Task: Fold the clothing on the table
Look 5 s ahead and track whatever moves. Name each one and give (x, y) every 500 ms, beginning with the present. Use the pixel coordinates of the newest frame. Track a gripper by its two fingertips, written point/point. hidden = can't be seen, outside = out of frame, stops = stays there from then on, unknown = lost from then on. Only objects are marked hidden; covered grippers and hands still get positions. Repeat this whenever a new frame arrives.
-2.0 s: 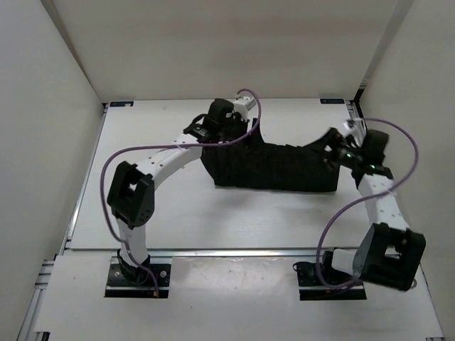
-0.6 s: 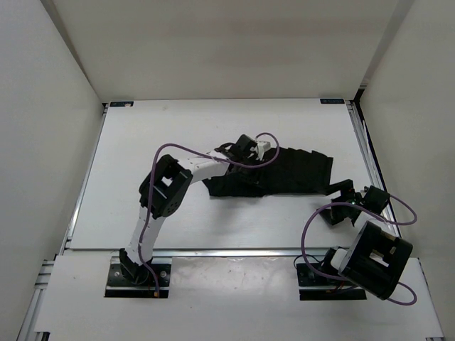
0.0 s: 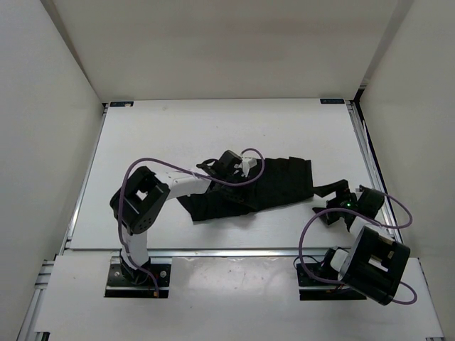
black pleated skirt: (247, 188) (243, 189) (242, 189) (240, 188) (238, 186) (252, 180) (240, 180) (229, 180) (228, 179) (214, 182) (199, 186)
robot's left gripper: (242, 202)/(257, 207) (228, 202)/(243, 204) (226, 195)/(241, 195) (226, 197)/(241, 197) (227, 196)/(241, 196) (215, 176)/(230, 175) (190, 193)/(207, 189) (204, 187)/(218, 184) (207, 191)/(222, 188) (171, 190)/(171, 190) (155, 202)/(155, 202)
robot's right gripper: (311, 189)/(314, 207) (303, 186)/(310, 204) (291, 182)/(298, 198) (278, 181)/(286, 195) (281, 187)/(281, 187) (300, 178)/(300, 178) (277, 160)/(277, 160) (239, 178)/(239, 178) (240, 162)/(240, 162) (240, 161)/(240, 161) (212, 190)/(214, 184)

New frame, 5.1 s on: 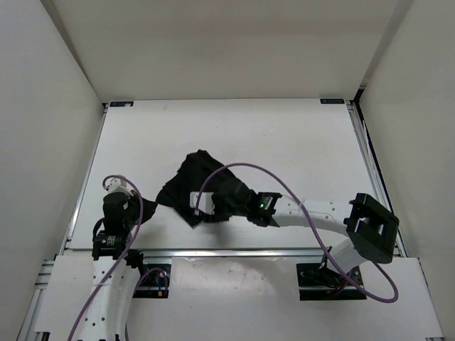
black pleated skirt: (197, 187) (197, 190) (197, 193) (197, 195) (197, 195) (197, 195) (197, 195) (197, 195) (203, 197) (227, 198) (255, 194)
robot's left gripper: (155, 203)/(155, 203) (167, 202)/(172, 198) (202, 206)/(208, 195) (213, 210)/(230, 199) (199, 201)/(221, 196) (146, 182)/(166, 170) (145, 193)/(164, 188) (160, 192)/(177, 191) (172, 201)/(183, 200) (200, 208)/(208, 207) (218, 191)/(237, 187)
robot's right gripper: (211, 209)/(212, 194) (230, 163)/(240, 143) (247, 165)/(256, 160) (244, 173)/(252, 170) (247, 175)/(253, 172) (238, 181)/(244, 183) (234, 184)/(234, 184) (227, 183)/(227, 183) (220, 175)/(220, 175) (233, 161)/(233, 161) (271, 164)/(280, 167)

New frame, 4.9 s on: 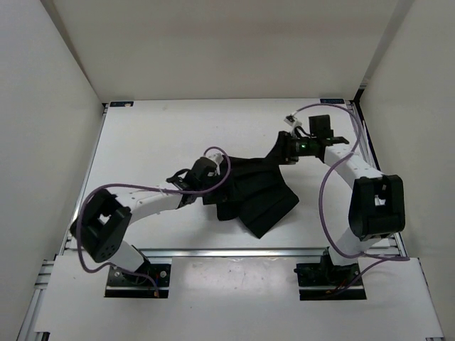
black pleated skirt: (255, 194) (255, 194) (251, 194) (248, 195) (246, 194) (244, 187) (242, 188) stops
robot's left gripper: (223, 200)/(242, 197) (213, 192)/(231, 187) (197, 191)/(214, 184) (187, 197)/(204, 188) (180, 201)/(195, 191) (177, 202)/(191, 191) (172, 204)/(185, 193) (180, 219)/(193, 209) (207, 208)/(222, 202) (239, 201)/(261, 204) (222, 186)/(237, 206)
robot's right gripper: (263, 161)/(270, 162) (274, 181)/(285, 181) (275, 190)/(282, 189) (267, 202)/(273, 203) (269, 207)/(269, 207) (259, 179)/(259, 179) (247, 187)/(248, 188) (247, 223)/(257, 225) (279, 180)/(290, 181) (281, 173)/(291, 174) (287, 175)/(299, 175)

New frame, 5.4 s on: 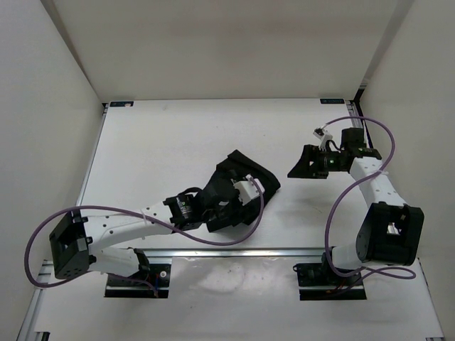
black pleated skirt: (242, 190) (242, 190) (242, 190) (242, 189) (243, 188) (243, 188) (242, 189) (242, 189) (242, 189) (244, 187) (251, 181)
robot's left gripper: (235, 187)/(248, 209) (245, 204)/(255, 228) (239, 204)/(249, 227) (233, 199)/(239, 214) (239, 186)/(239, 186) (234, 182)/(239, 204) (234, 192)/(239, 215) (236, 203)/(244, 226) (236, 206)/(242, 220) (237, 208)/(237, 208) (252, 170)/(252, 170)
robot's right gripper: (288, 175)/(300, 176) (290, 174)/(302, 175) (292, 173)/(303, 174) (293, 170)/(304, 173) (296, 169)/(306, 173) (296, 170)/(306, 174) (296, 170)/(305, 174) (296, 172)/(305, 176) (295, 173)/(305, 177) (297, 172)/(307, 176) (301, 172)/(311, 177)

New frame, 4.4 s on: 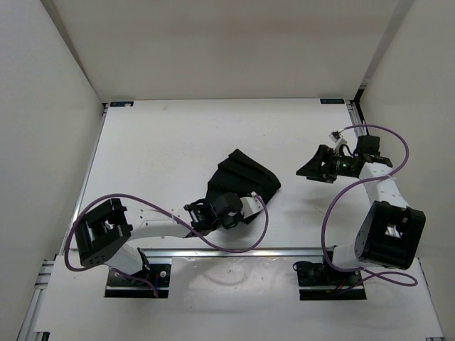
black pleated skirt: (242, 189) (251, 181) (251, 182) (237, 187) (232, 190) (230, 190) (234, 191) (233, 191) (233, 195) stops
robot's left gripper: (237, 210)/(237, 210) (248, 180)/(248, 180) (242, 176)/(242, 176) (212, 180)/(225, 201) (225, 180)/(243, 192) (208, 185)/(224, 183) (234, 205)/(247, 202) (244, 185)/(258, 184) (253, 226)/(253, 226) (257, 199)/(257, 199) (210, 215)/(210, 215)
robot's right gripper: (297, 172)/(307, 176) (301, 173)/(310, 178) (301, 173)/(310, 178) (301, 173)/(308, 176) (273, 180)/(273, 180) (253, 183)/(253, 183) (260, 190)/(260, 190) (260, 175)/(260, 175) (264, 173)/(264, 173) (260, 167)/(260, 167) (239, 192)/(239, 192)

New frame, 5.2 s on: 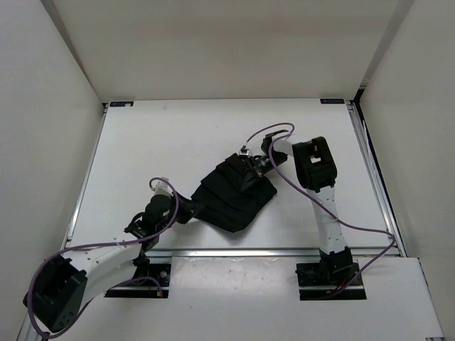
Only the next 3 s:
black pleated skirt: (233, 195) (233, 194) (231, 185) (225, 170) (221, 168) stops
robot's left gripper: (204, 205)/(204, 205) (224, 198)/(224, 198) (227, 198)/(227, 198) (216, 168)/(216, 168) (216, 132)/(238, 137) (179, 182)/(201, 182) (161, 181)/(184, 177)
robot's right gripper: (240, 192)/(240, 192) (250, 162)/(250, 162) (279, 156)/(279, 156) (285, 164)/(285, 164) (295, 175)/(299, 176) (281, 173)/(281, 173) (280, 175)/(291, 175)

